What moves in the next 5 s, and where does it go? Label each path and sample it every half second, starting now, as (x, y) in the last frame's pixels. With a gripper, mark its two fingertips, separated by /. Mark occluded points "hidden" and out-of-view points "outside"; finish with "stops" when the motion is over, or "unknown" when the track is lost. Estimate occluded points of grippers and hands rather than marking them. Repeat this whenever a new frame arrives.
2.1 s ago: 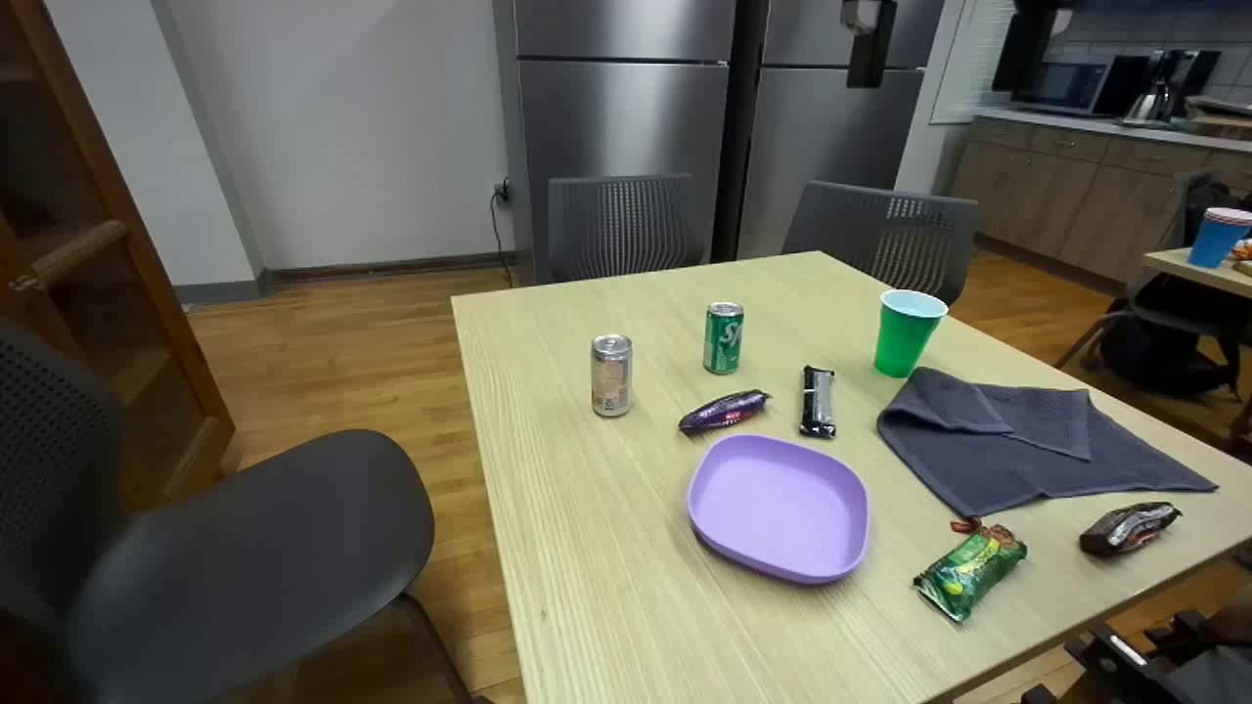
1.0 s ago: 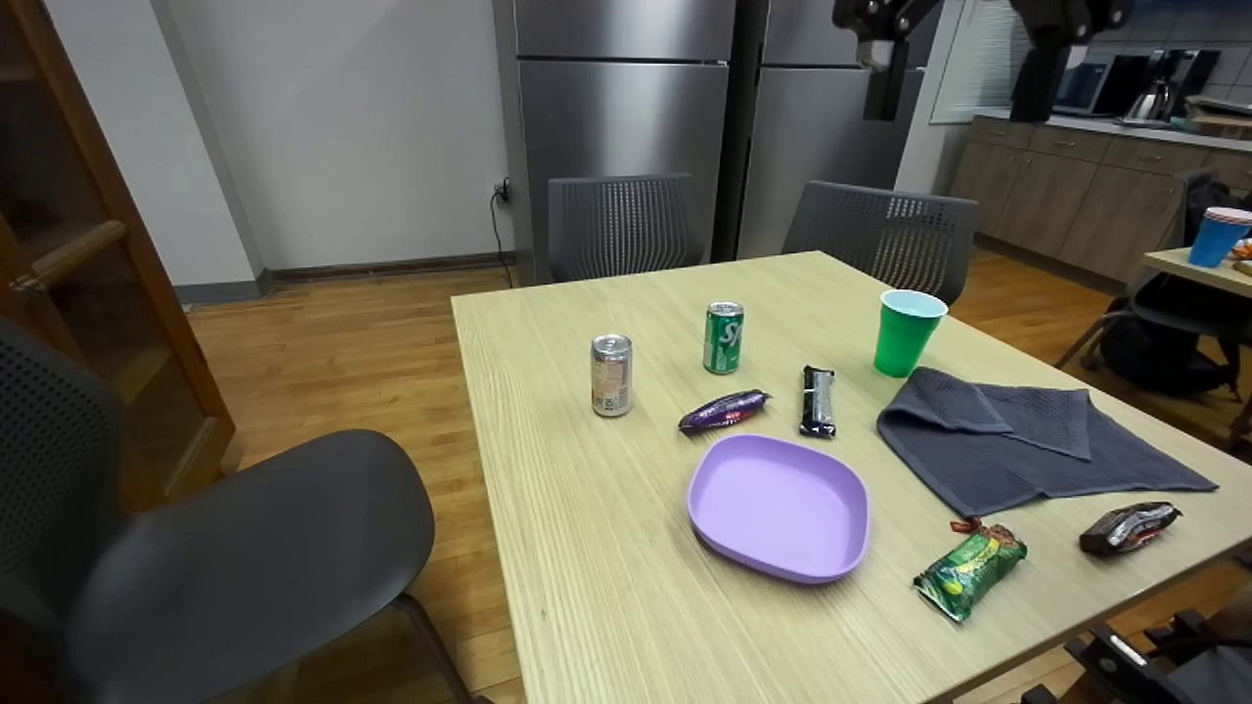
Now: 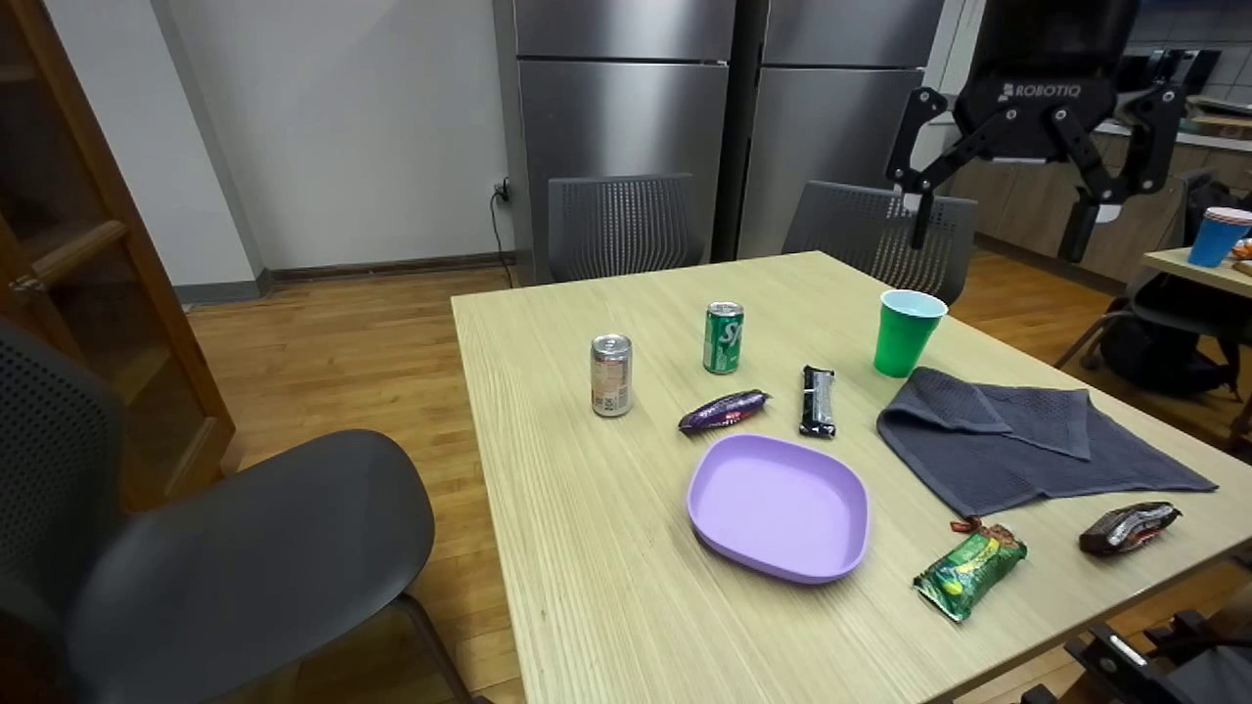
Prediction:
gripper: (1060, 260)/(920, 248) (1069, 320)/(934, 300) (1104, 384)/(965, 357) (1101, 434)/(970, 399) (1115, 498)/(987, 458) (1126, 539)/(1000, 496) (1103, 560)/(986, 518) (1089, 571)/(977, 532) (1080, 565)/(971, 527) (1058, 557)/(955, 516) (1052, 580)/(948, 536)

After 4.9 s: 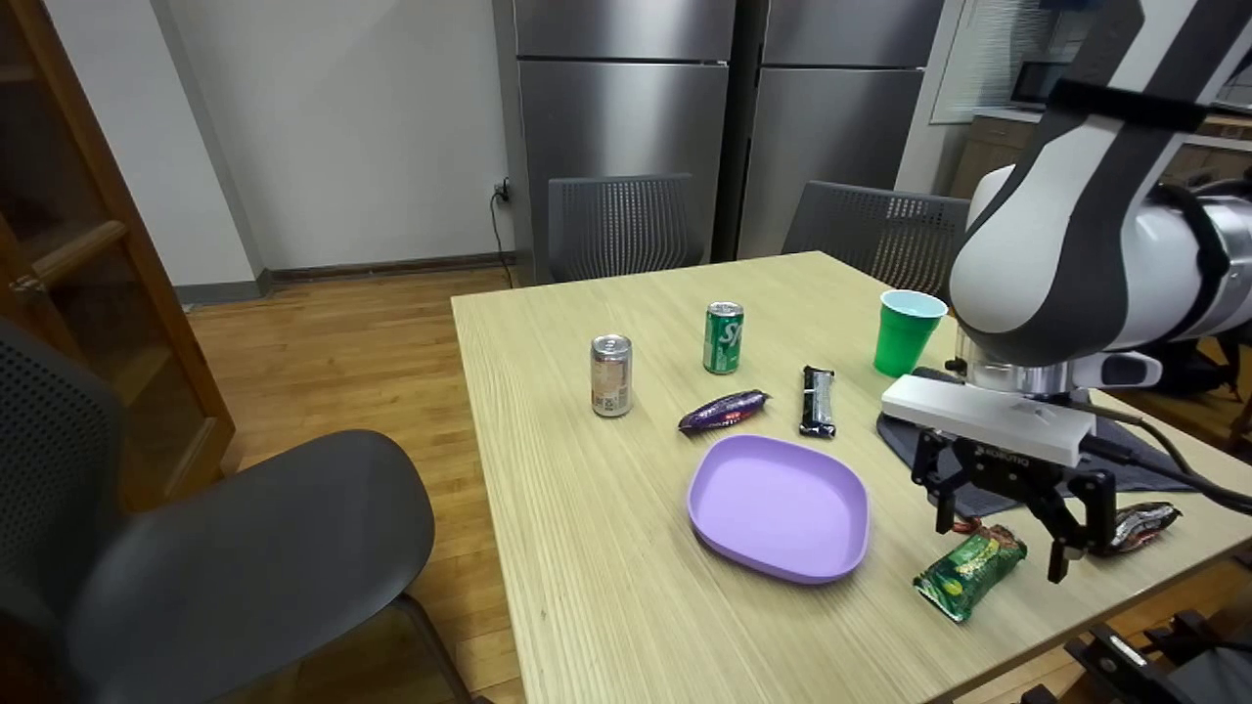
green snack bar: (970, 571) (970, 571) (970, 571) (972, 572) (974, 573) (968, 556) (932, 530) (885, 501) (824, 477) (776, 476) (750, 489)
gripper: (1053, 576)/(949, 533) (1029, 592)/(930, 544) (1023, 598)/(927, 546) (984, 583)/(941, 558) (993, 587)/(956, 566) (1001, 569)/(964, 547) (962, 535)/(925, 515) (912, 512)/(876, 494) (847, 484)/(815, 468) (803, 479)/(773, 465) (773, 497)/(744, 485)

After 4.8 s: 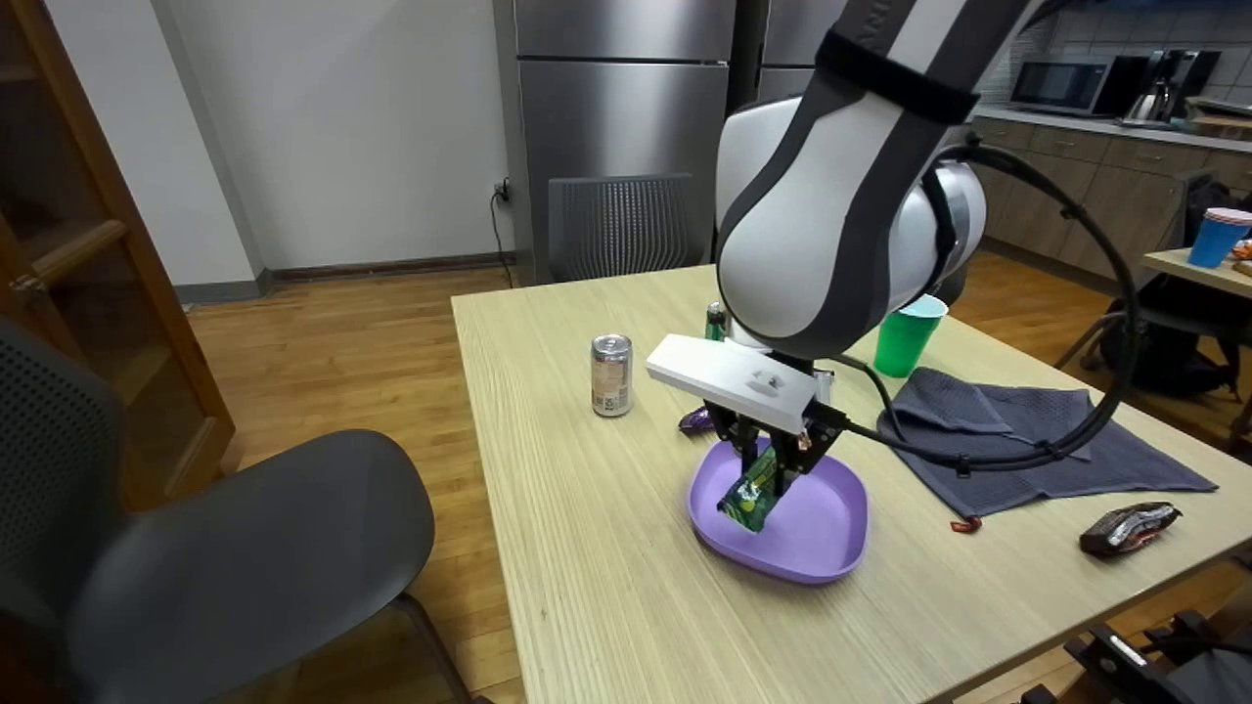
green snack bar: (755, 487) (744, 493) stops
gripper: (781, 490)/(752, 478) (767, 501)/(739, 490) (754, 500)/(727, 489) (751, 499)/(725, 488) (754, 501)/(718, 486) (774, 496)/(705, 468) (794, 484)/(722, 455) (856, 469)/(776, 437) (921, 463)/(843, 425) (984, 476)/(905, 433) (1041, 490)/(959, 444)

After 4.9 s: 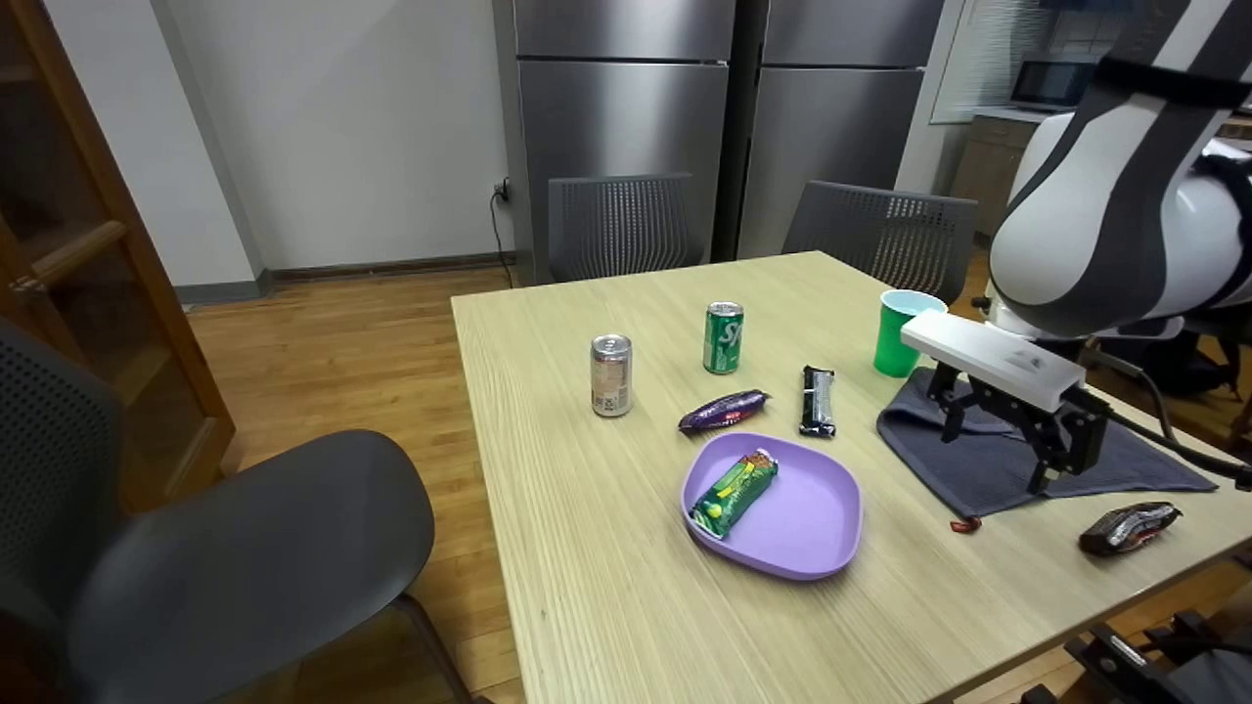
dark brown candy bar: (1129, 528) (1129, 528) (1129, 528) (1129, 528) (1129, 528) (1129, 528) (1120, 519) (1119, 513) (1095, 488) (1058, 459) (996, 440)
gripper: (1035, 489)/(953, 444) (1084, 494)/(997, 449) (1138, 514)/(1042, 470) (1169, 531)/(1068, 488) (1178, 542)/(1076, 500) (1170, 544)/(1080, 506) (1140, 534)/(1107, 520) (1138, 526)/(1124, 520) (1126, 495)/(1112, 490) (1077, 459)/(1063, 455) (1015, 434)/(1002, 430)

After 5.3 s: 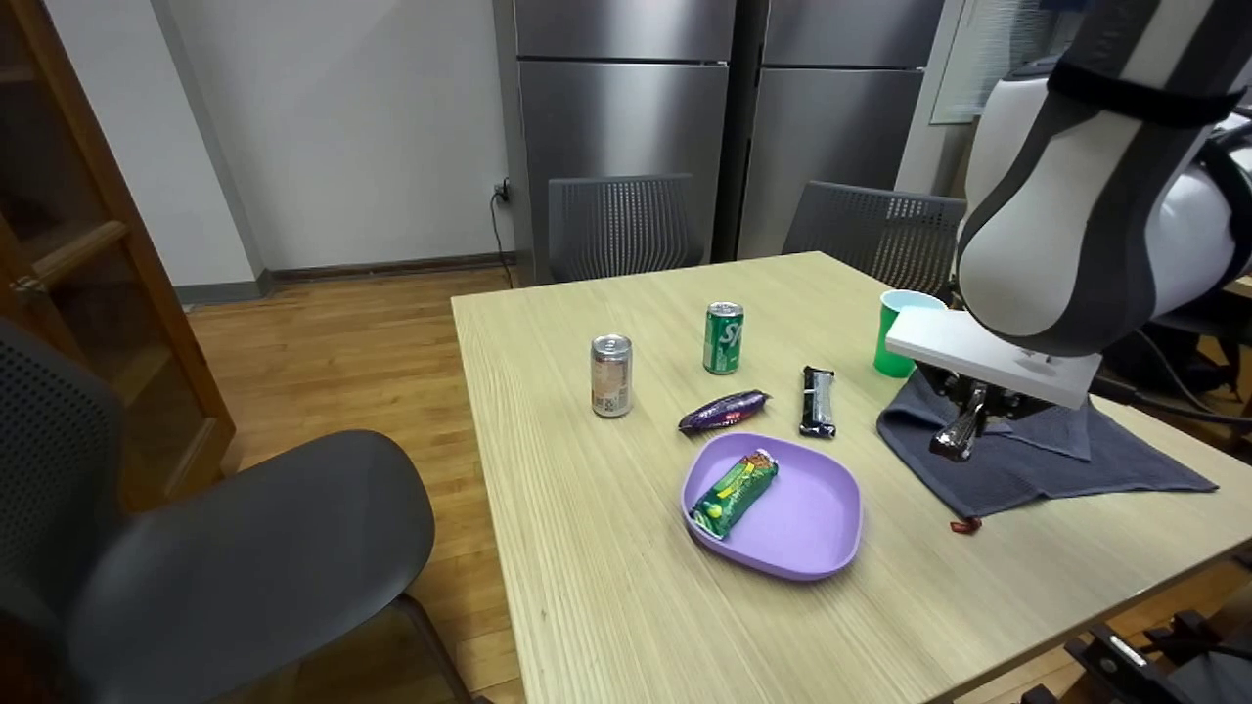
dark brown candy bar: (963, 430) (899, 437) (833, 456) (786, 473) (759, 485) (751, 486) (750, 492) stops
gripper: (979, 430)/(966, 426) (914, 435)/(902, 431) (851, 450)/(839, 446) (806, 468)/(794, 463) (783, 483)/(772, 479) (775, 484)/(764, 480) (775, 497)/(765, 492) (769, 498)/(759, 493) (768, 501)/(754, 494) (790, 503)/(735, 478) (799, 496)/(730, 464)

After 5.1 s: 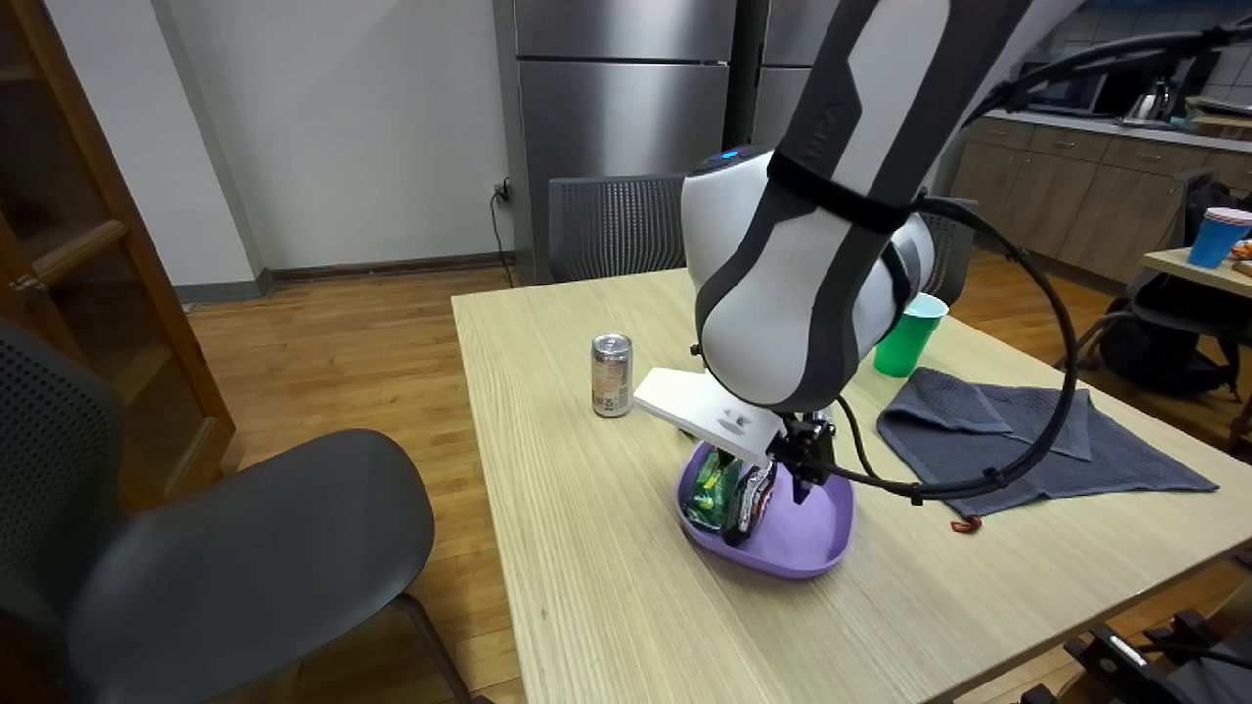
gripper: (799, 495)/(730, 464) (797, 494)/(729, 461) (833, 470)/(763, 435) (842, 467)/(771, 432) (841, 459)/(771, 424) (816, 432)/(752, 397) (794, 416)/(737, 382) (770, 411)/(720, 377) (752, 413)/(707, 378) (745, 418)/(702, 384) (742, 422)/(699, 390)

